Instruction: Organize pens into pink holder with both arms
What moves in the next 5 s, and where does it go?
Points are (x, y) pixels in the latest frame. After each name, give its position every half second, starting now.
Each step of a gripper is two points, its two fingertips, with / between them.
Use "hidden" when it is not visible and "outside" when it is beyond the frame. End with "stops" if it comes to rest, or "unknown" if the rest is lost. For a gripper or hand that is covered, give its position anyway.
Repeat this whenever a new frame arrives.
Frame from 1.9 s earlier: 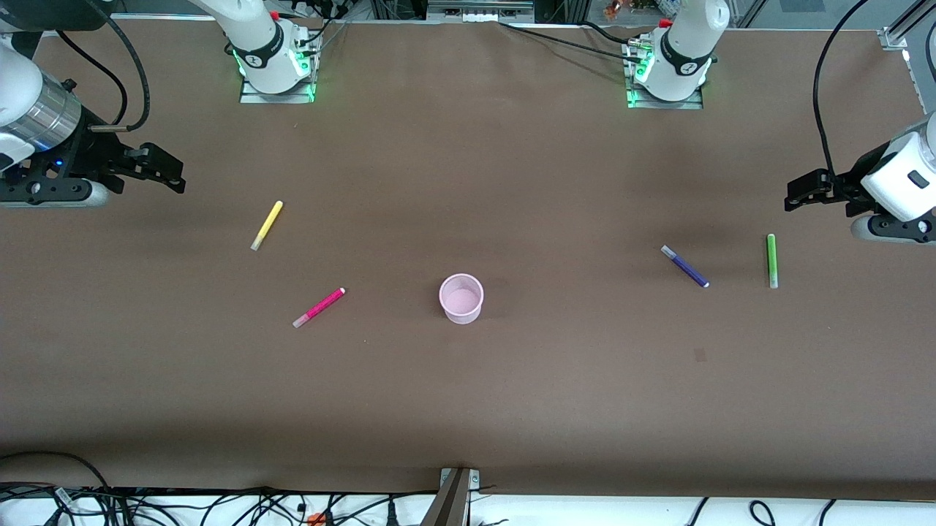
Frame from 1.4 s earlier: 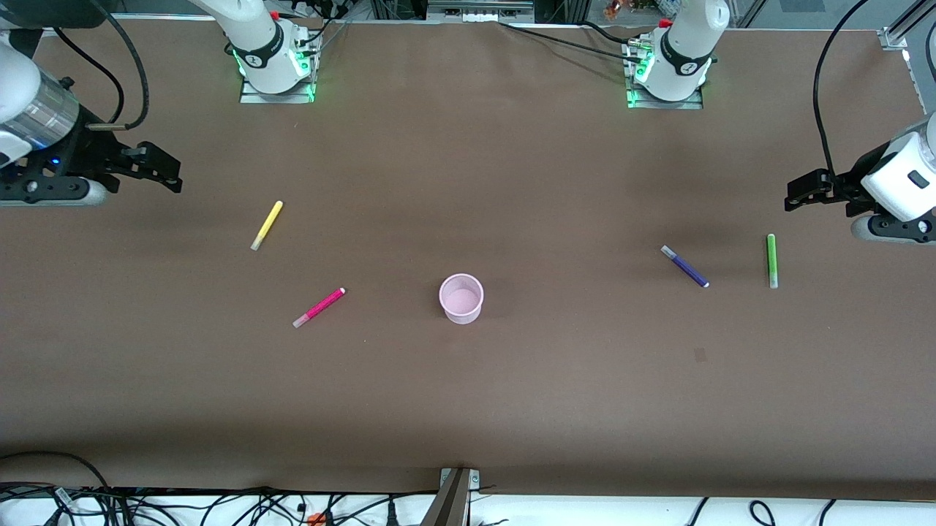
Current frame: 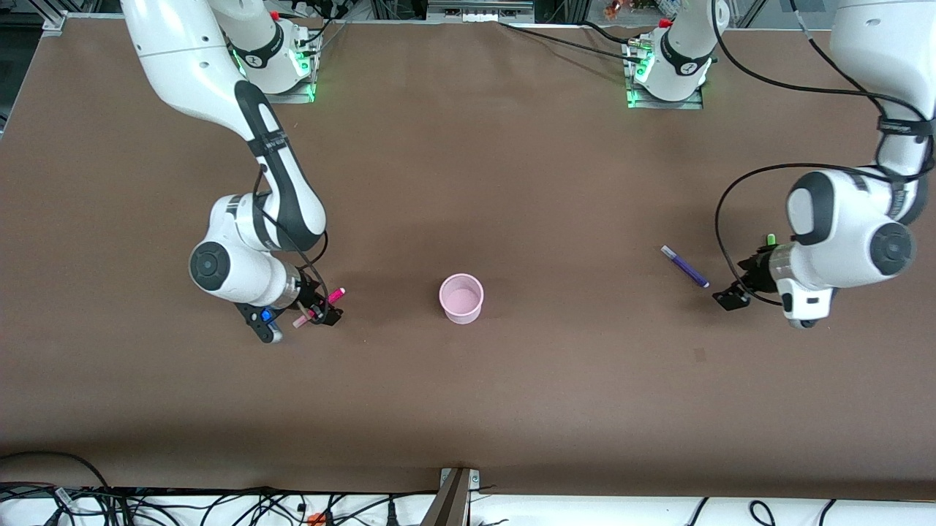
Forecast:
pink pen: (319, 307) (319, 307) (332, 300) (385, 275) (434, 269) (461, 282) (464, 289) stops
blue-purple pen: (684, 266) (684, 266) (684, 266) (683, 272) (683, 278) (671, 285) (637, 291) (586, 300) (535, 308) (497, 302) (481, 301)
robot's left gripper: (715, 297)/(738, 267) (695, 283)/(715, 255) (677, 284)/(695, 262) (683, 279)/(688, 273) (694, 290)/(698, 284) (680, 301)/(683, 294) (654, 304)/(657, 296) (592, 308)/(595, 301) (541, 316)/(544, 309) (499, 311)/(503, 305) (485, 304)/(489, 299)
robot's right gripper: (315, 287)/(337, 313) (325, 288)/(337, 303) (348, 283)/(352, 288) (409, 255)/(412, 262) (458, 266)/(459, 274) (487, 278)/(487, 286) (479, 276)/(482, 301) (383, 279)/(404, 308) (228, 273)/(265, 285) (128, 203)/(179, 209) (122, 188)/(175, 194)

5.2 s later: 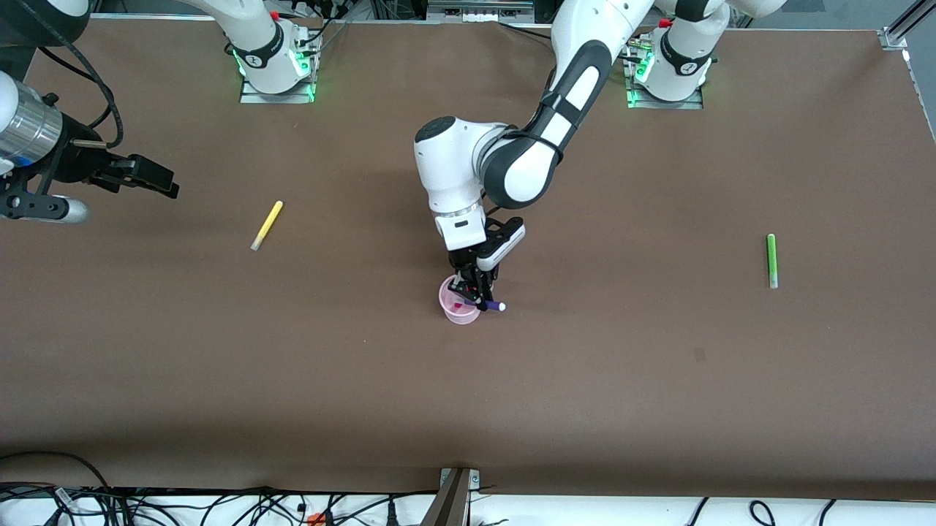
robot's left gripper: (481, 309)/(485, 304) (473, 308)/(478, 303) (473, 309)/(479, 303) (466, 320)/(490, 296) (535, 349)/(560, 312) (634, 325)/(663, 284) (731, 265)/(778, 241) (764, 237)/(819, 235) (762, 239)/(816, 243) (759, 232)/(812, 235) (759, 232)/(812, 235)
robot's right gripper: (121, 187)/(174, 192) (118, 175)/(170, 180) (107, 169)/(163, 174) (104, 175)/(161, 180) (113, 185)/(171, 188) (121, 188)/(178, 190) stops

